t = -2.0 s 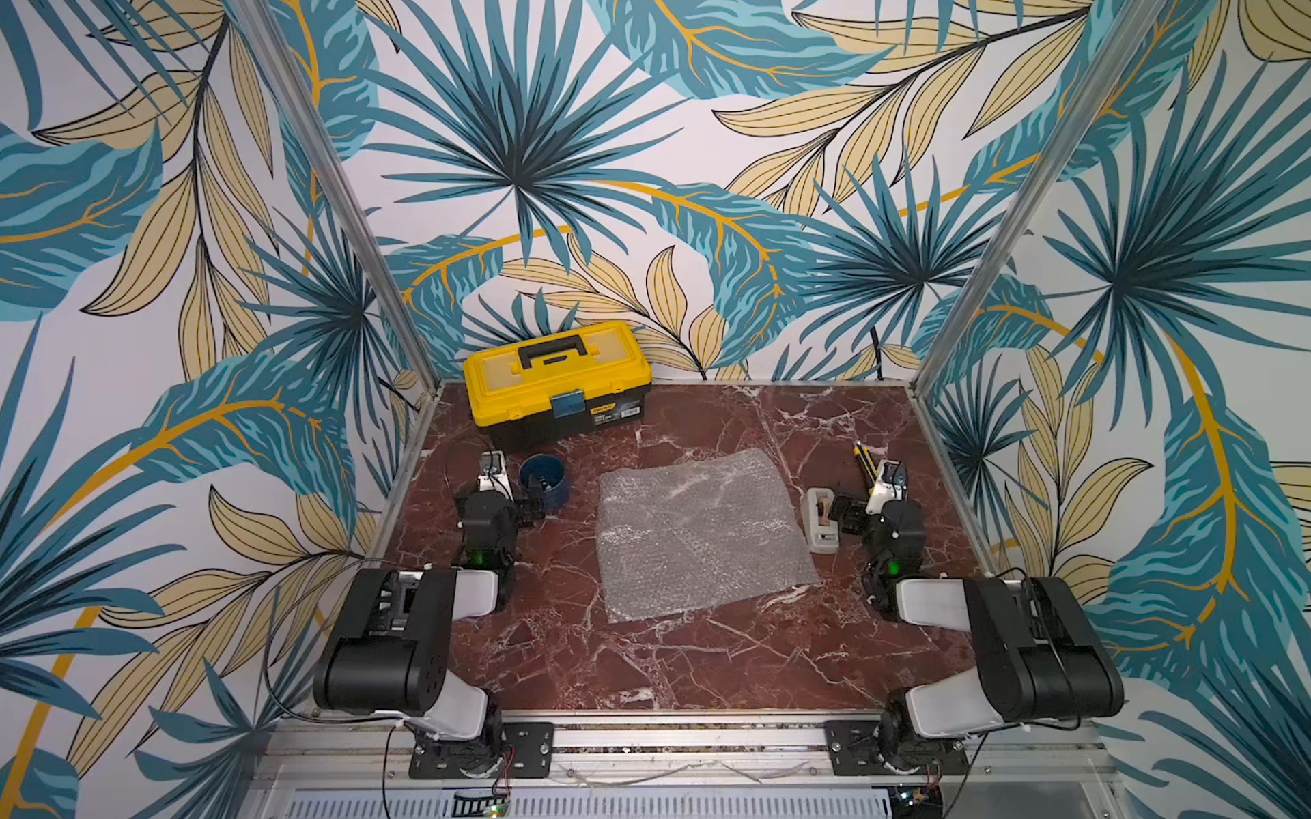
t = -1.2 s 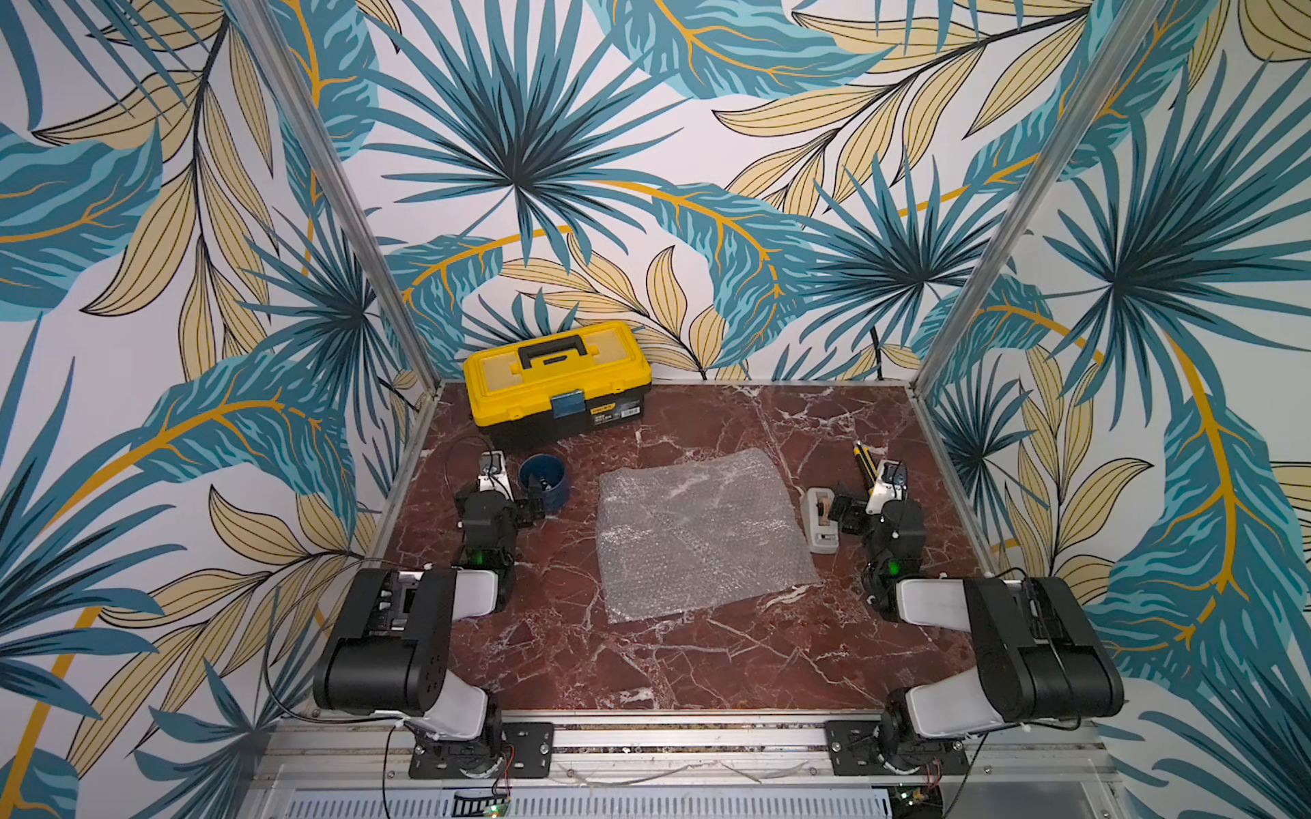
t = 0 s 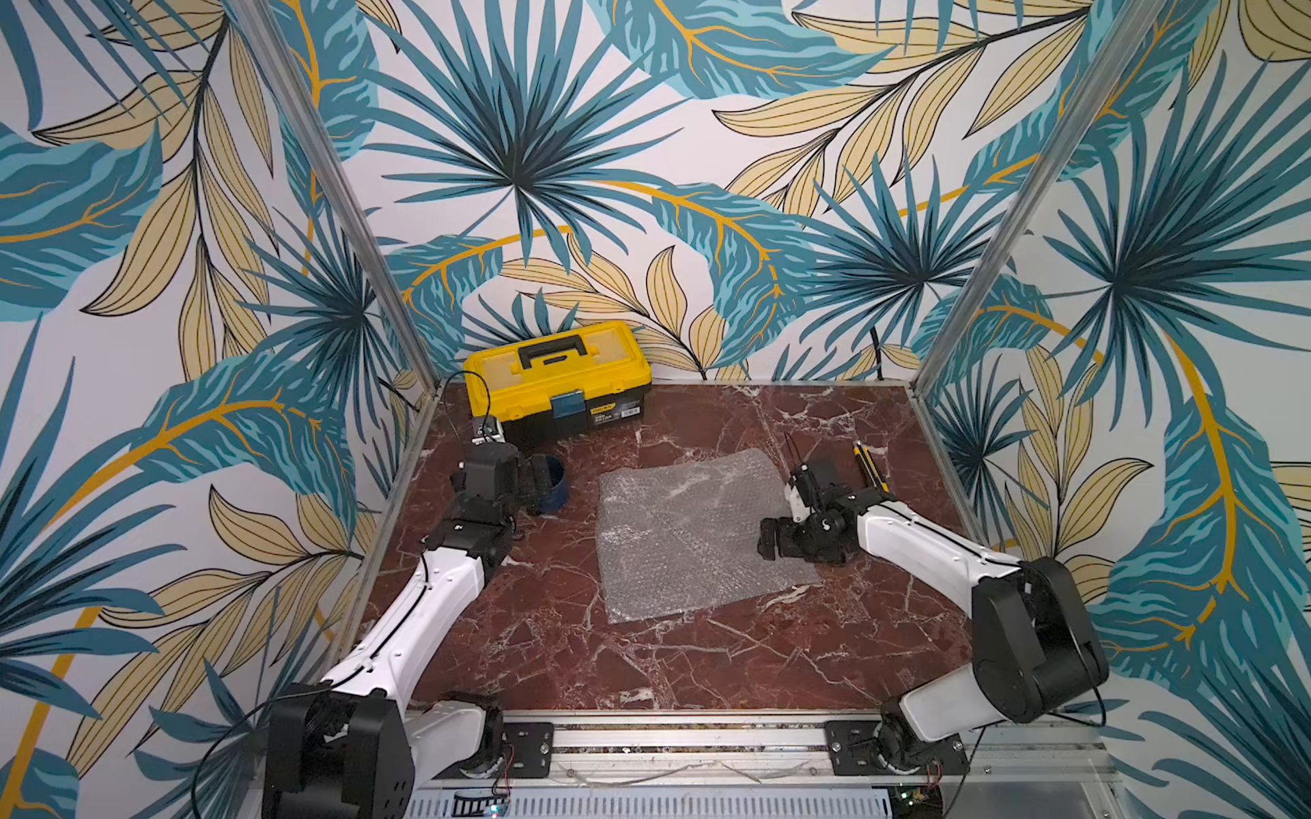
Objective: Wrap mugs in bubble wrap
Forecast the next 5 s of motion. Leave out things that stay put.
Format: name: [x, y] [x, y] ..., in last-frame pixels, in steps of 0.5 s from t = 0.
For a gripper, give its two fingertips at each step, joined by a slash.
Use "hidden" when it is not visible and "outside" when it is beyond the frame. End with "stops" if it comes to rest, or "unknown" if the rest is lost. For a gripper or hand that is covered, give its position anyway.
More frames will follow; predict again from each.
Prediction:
dark blue mug: [543, 483] [543, 483] [543, 483] [543, 483] [543, 483] [543, 483] [560, 483] [611, 481] [672, 519] [684, 502] [680, 512]
bubble wrap sheet: [703, 534] [699, 534] [682, 531] stops
left gripper: [494, 475]/[522, 475] [501, 480]/[529, 478] [506, 489]/[534, 481] [511, 493]/[538, 481] [518, 490]/[541, 477] [522, 487]/[539, 477] [541, 484]/[553, 476] [591, 481]/[603, 473] [659, 512]/[671, 506] [674, 493]/[686, 487] [672, 504]/[684, 498]
right gripper: [780, 508]/[795, 495] [763, 532]/[774, 523] [733, 542]/[742, 534] [731, 511]/[741, 501] [733, 506]/[743, 495] [737, 504]/[748, 494] [741, 502]/[751, 491] [745, 502]/[756, 491] [768, 506]/[778, 495] [778, 508]/[789, 495] [780, 510]/[791, 498]

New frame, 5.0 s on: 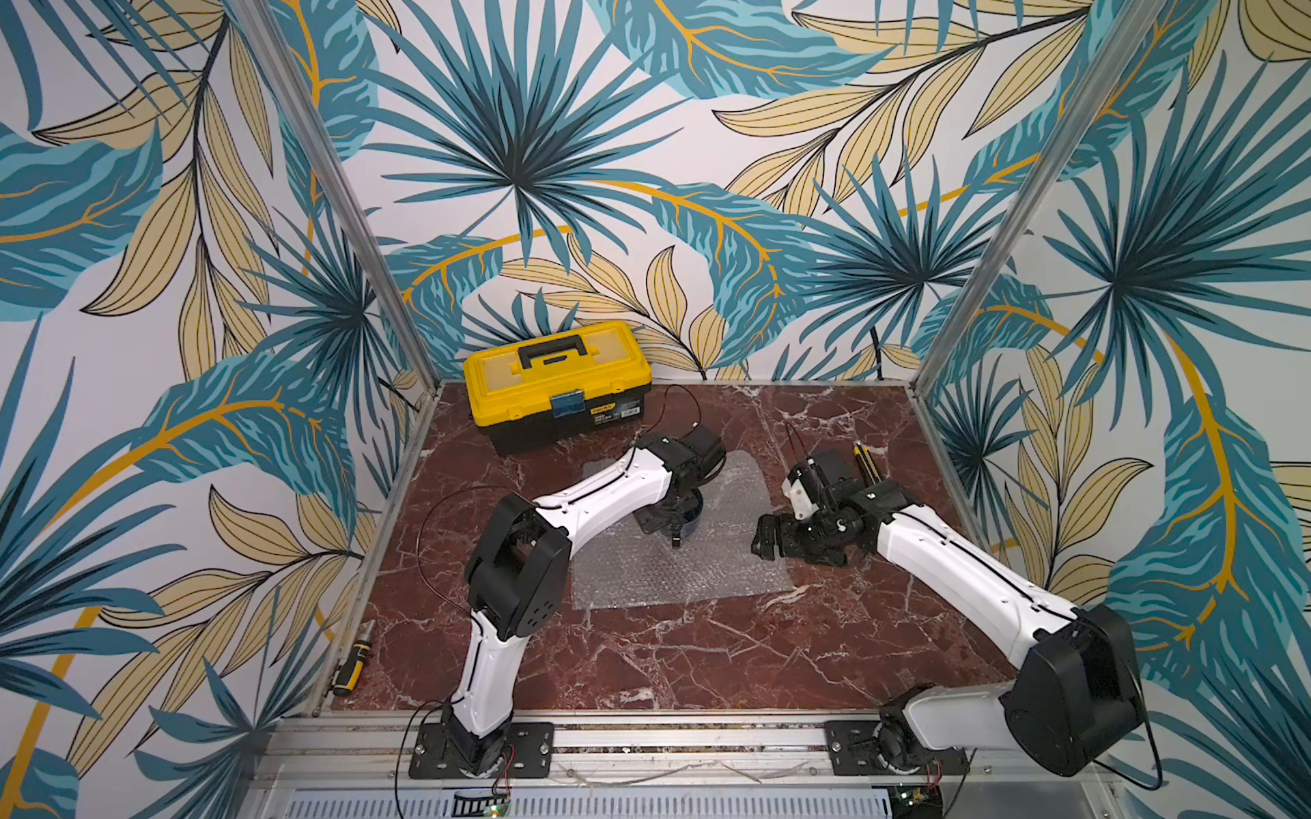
bubble wrap sheet: [676, 530] [676, 530] [676, 530] [676, 530] [676, 530] [659, 529] [648, 533] stops
left gripper: [672, 504]/[684, 498] [670, 510]/[686, 502] [658, 497]/[682, 486] [630, 484]/[656, 475] [619, 487]/[642, 481] [642, 494]/[660, 486] [657, 502]/[670, 486] [662, 506]/[676, 488] [660, 509]/[674, 497] [653, 512]/[666, 504] [650, 511]/[663, 502]
right gripper: [780, 510]/[791, 498] [780, 510]/[791, 498] [783, 536]/[792, 518] [780, 547]/[787, 526] [777, 539]/[781, 530] [741, 481]/[747, 473] [712, 461]/[718, 453] [698, 461]/[704, 452] [695, 463]/[703, 452] [701, 472]/[713, 452] [705, 482]/[718, 465]

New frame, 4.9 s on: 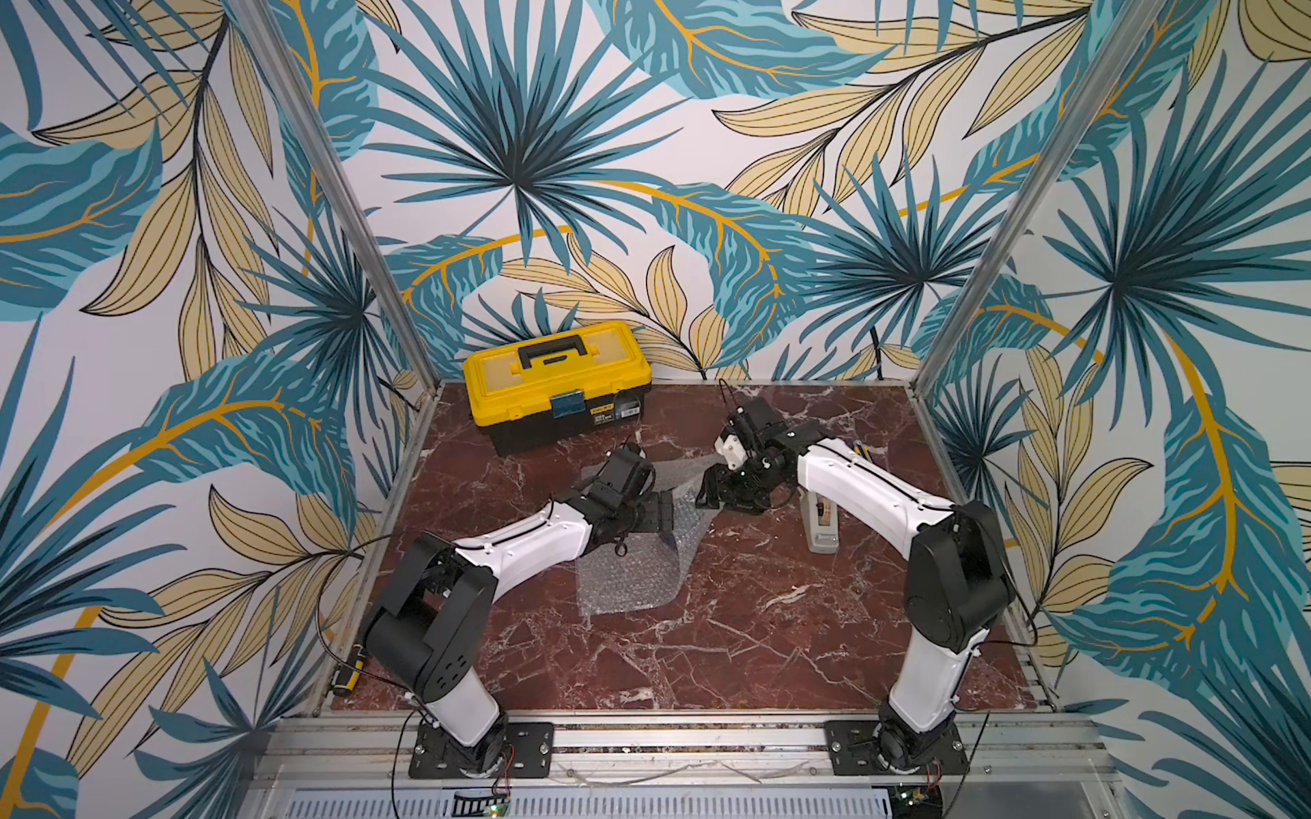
left gripper: [653, 512]/[666, 504] [635, 506]/[653, 493] [580, 475]/[602, 463] [589, 472]/[602, 464] [608, 473]/[616, 469] [649, 480]/[655, 474] [674, 494]/[680, 488] [678, 501]/[684, 495] [676, 502]/[684, 492] [664, 490]/[678, 477] [658, 491]/[672, 481]
right gripper: [709, 477]/[723, 459] [688, 500]/[696, 491] [686, 502]/[694, 493] [686, 502]/[694, 493] [686, 502]/[694, 493] [686, 502]/[694, 493] [691, 496]/[700, 486] [702, 475]/[714, 462] [700, 479]/[710, 466] [697, 492]/[706, 482] [696, 499]/[705, 491]

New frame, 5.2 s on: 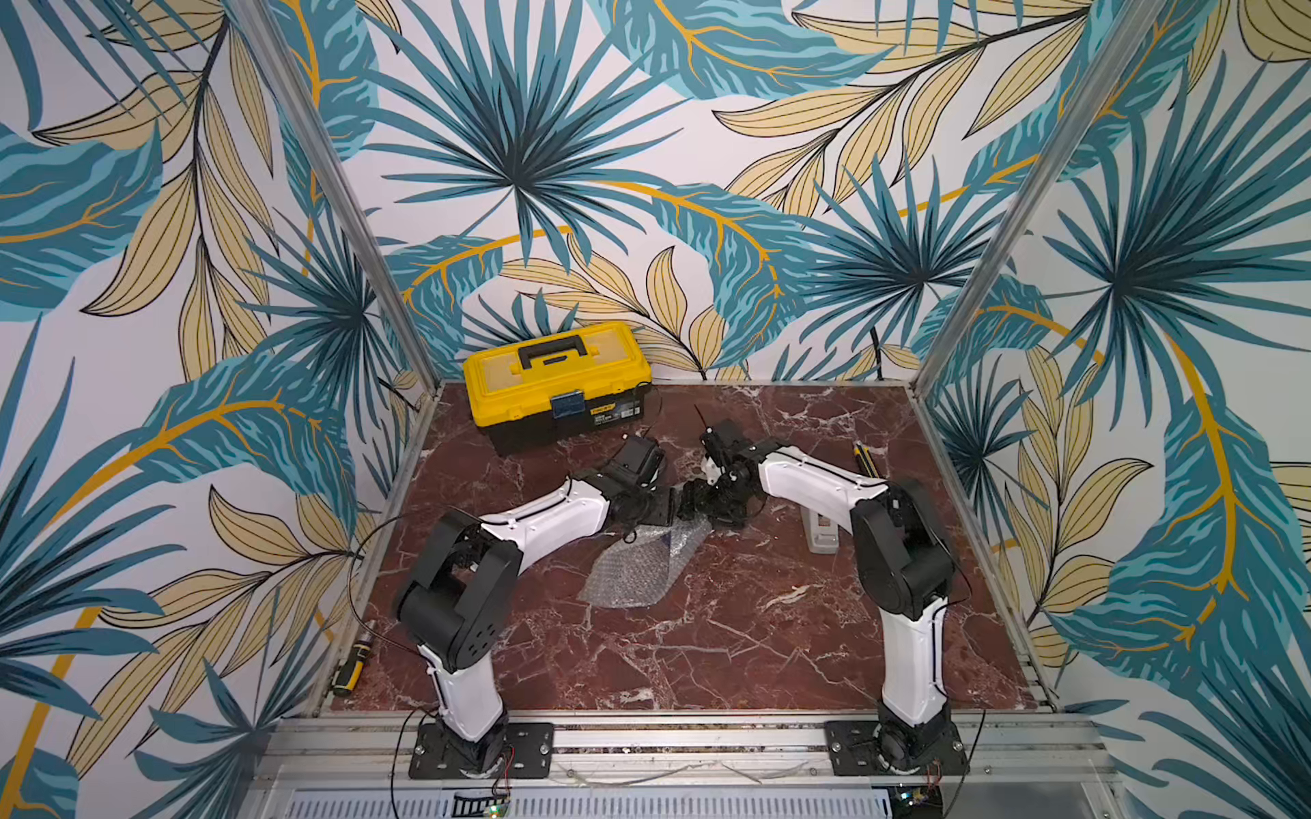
right gripper: [696, 500]/[705, 491] [707, 487]/[717, 477] [772, 450]/[785, 436] [758, 452]/[771, 437] [753, 454]/[763, 444] [747, 453]/[755, 445] [715, 456]/[723, 448] [688, 482]/[696, 473] stops

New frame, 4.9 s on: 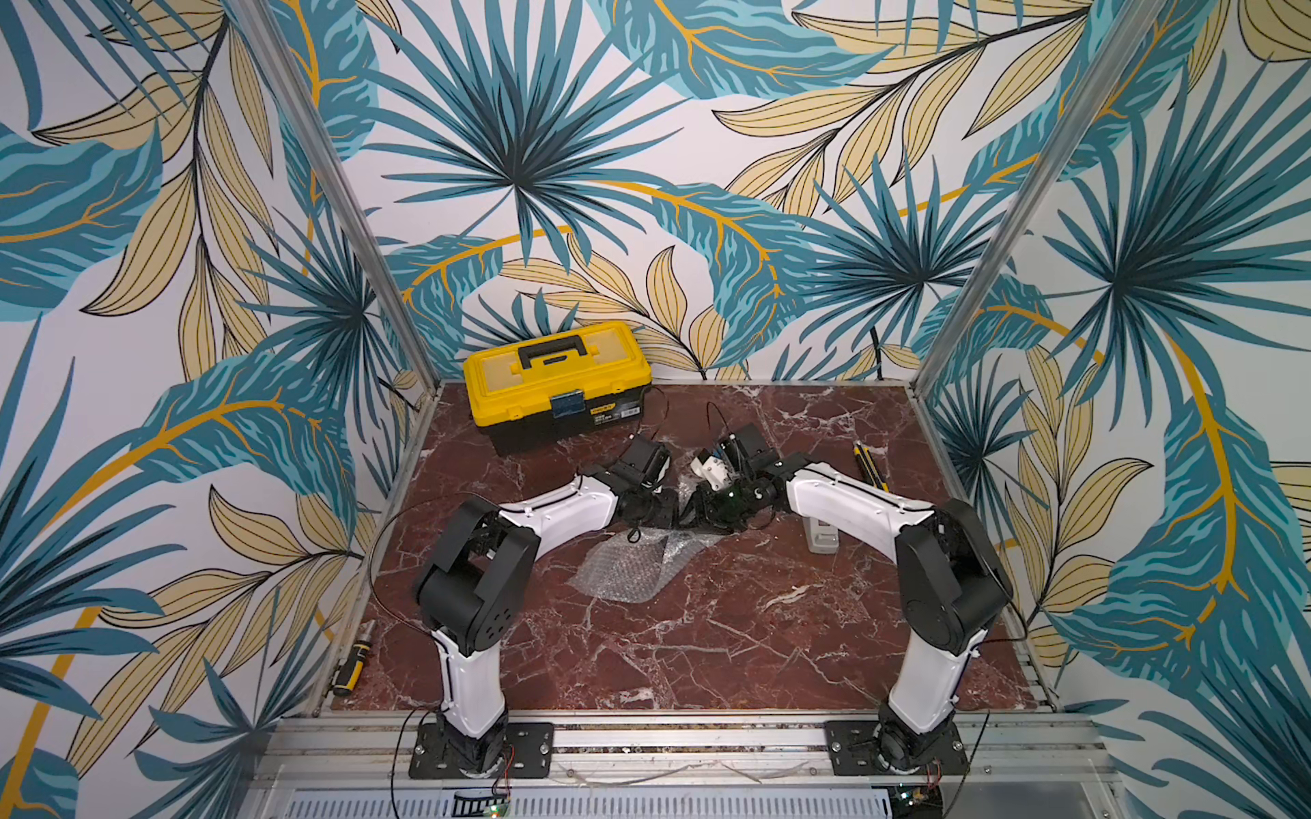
left gripper: [666, 510]/[674, 504] [667, 512]/[676, 505] [668, 512]/[676, 506] [663, 501]/[672, 494] [660, 483]/[670, 475] [664, 494]/[672, 488] [666, 500]/[674, 494] [667, 507]/[676, 500] [664, 498]/[673, 490] [660, 485]/[670, 475] [592, 550]/[611, 535]
right gripper: [684, 487]/[692, 479] [703, 458]/[715, 445] [707, 462]/[719, 448] [682, 480]/[692, 468] [678, 487]/[686, 479] [681, 486]/[689, 478] [686, 476]/[695, 466] [691, 467]/[701, 455] [690, 471]/[699, 460] [686, 479]/[694, 469] [685, 482]/[693, 472]

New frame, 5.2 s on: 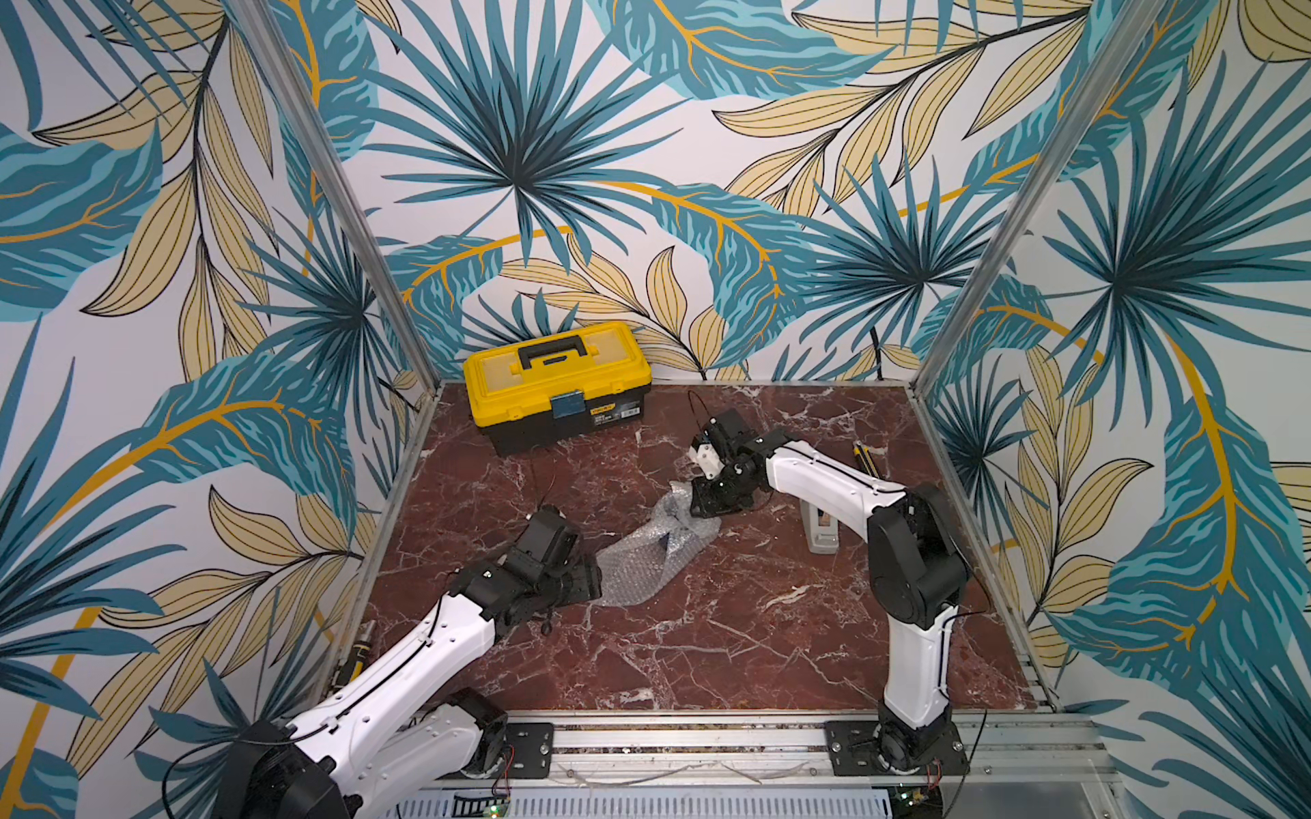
bubble wrap sheet: [651, 547] [652, 546] [662, 540] [673, 534] [678, 529] stops
left gripper: [565, 575]/[588, 559] [574, 589]/[589, 577] [600, 553]/[608, 545] [637, 513]/[645, 506] [672, 500]/[680, 494] stops

